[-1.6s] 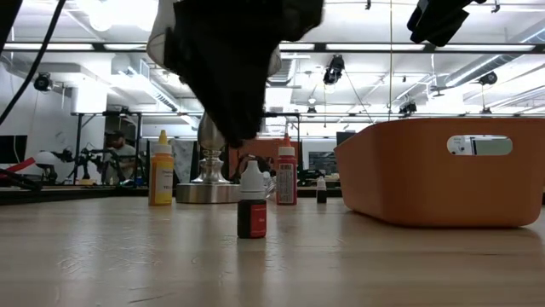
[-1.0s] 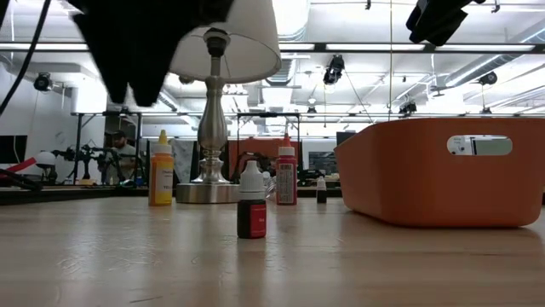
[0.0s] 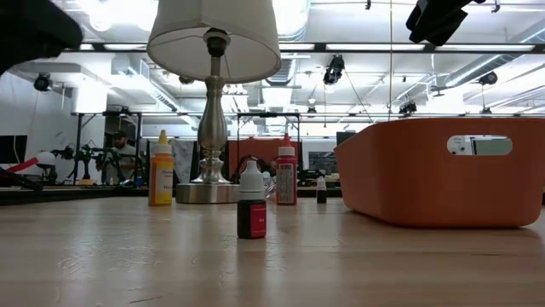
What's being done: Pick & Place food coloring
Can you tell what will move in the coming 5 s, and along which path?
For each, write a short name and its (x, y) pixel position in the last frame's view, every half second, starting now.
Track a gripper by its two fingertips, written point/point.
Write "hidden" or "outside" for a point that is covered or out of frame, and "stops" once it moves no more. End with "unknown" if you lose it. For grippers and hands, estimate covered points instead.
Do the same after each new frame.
small purple-label dropper bottle: hidden hidden hidden hidden hidden hidden (87, 82) (140, 89) (194, 126) (201, 176) (207, 205)
robot's left gripper: outside outside outside outside outside outside (44, 93)/(50, 90) (152, 66)/(157, 62) (208, 112)/(213, 108) (201, 155)/(208, 153) (205, 178)/(216, 175)

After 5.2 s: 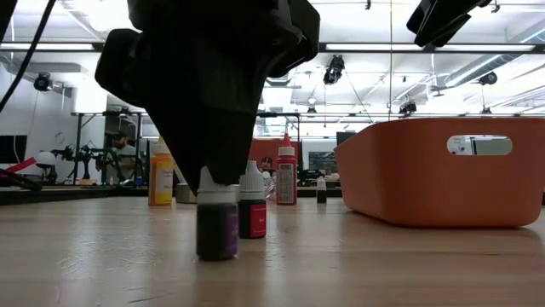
small purple-label dropper bottle: (216, 210) (209, 208) (201, 207) stops
robot's left gripper: (216, 177)/(230, 172) (193, 173)/(208, 168) (106, 150)/(137, 115) (78, 24)/outside outside outside outside outside outside outside outside

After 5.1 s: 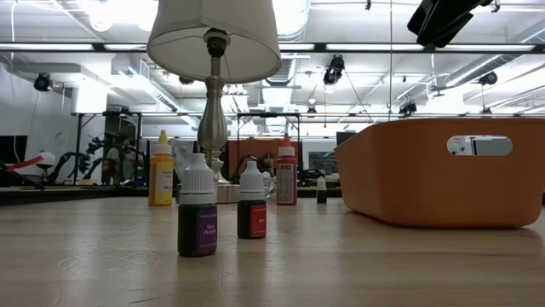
large red squeeze bottle: hidden hidden hidden hidden (48, 13) (137, 9) (249, 4) (320, 2) (329, 3) (337, 3) (351, 1)
robot's right gripper: (425, 35)/(420, 42) (425, 35)/(420, 42) (425, 35)/(420, 42) (425, 36)/(420, 42) (439, 27)/(429, 39) (441, 16)/(431, 30) (429, 5)/(419, 21) outside outside outside outside

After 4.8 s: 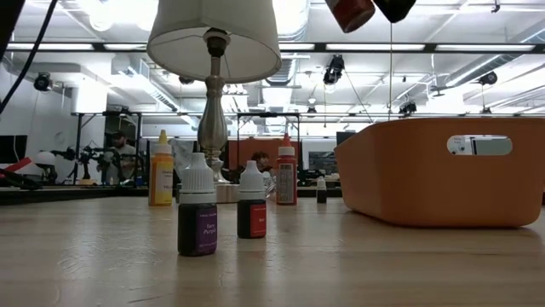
large red squeeze bottle: (344, 2) (361, 0) (376, 0) (378, 0) (381, 29) (386, 64) (385, 79) (374, 85) (357, 103) (353, 126) (350, 139)
orange plastic basket: (443, 172) (443, 172) (443, 172) (443, 172) (443, 172) (443, 172) (443, 172) (443, 172) (443, 172) (443, 172) (427, 149)
robot's right gripper: outside outside outside outside (368, 7)/(366, 20) (374, 68)/(374, 75) (377, 79)/(376, 86) (363, 94)/(360, 99) (350, 113)/(348, 117) (348, 133)/(348, 135) (345, 144)/(345, 145)

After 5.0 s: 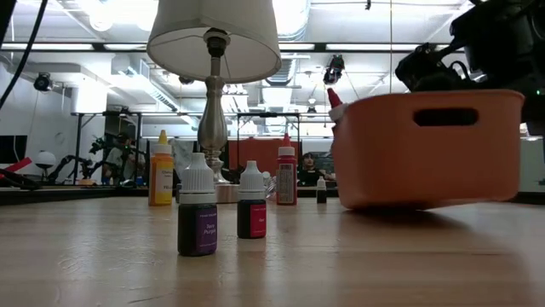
large red squeeze bottle: (350, 139) (351, 134) (353, 131) hidden (362, 142) (368, 151) (372, 157) stops
orange plastic basket: (427, 149) (432, 162) (435, 170) (430, 144) (444, 149) (454, 162) (455, 164) (456, 169) stops
robot's left gripper: outside outside outside outside outside outside outside outside outside (158, 11)/outside outside
robot's right gripper: (345, 144)/(345, 145) (346, 143)/(345, 145) (348, 133)/(345, 136) (354, 150)/(351, 152) (356, 144)/(353, 146) (357, 144)/(352, 146) (357, 140)/(353, 143) (367, 98)/(361, 104) (393, 19)/(386, 32) outside outside/(418, 2)

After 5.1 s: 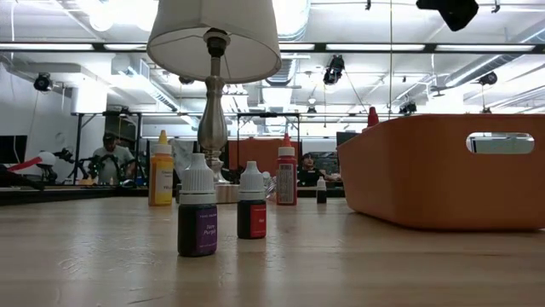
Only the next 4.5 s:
small gray-label dropper bottle: hidden hidden hidden hidden hidden hidden hidden (0, 60) (113, 119) (204, 113)
robot's left gripper: outside outside outside outside outside outside outside outside (100, 111)/(99, 108) (194, 100)/(195, 97)

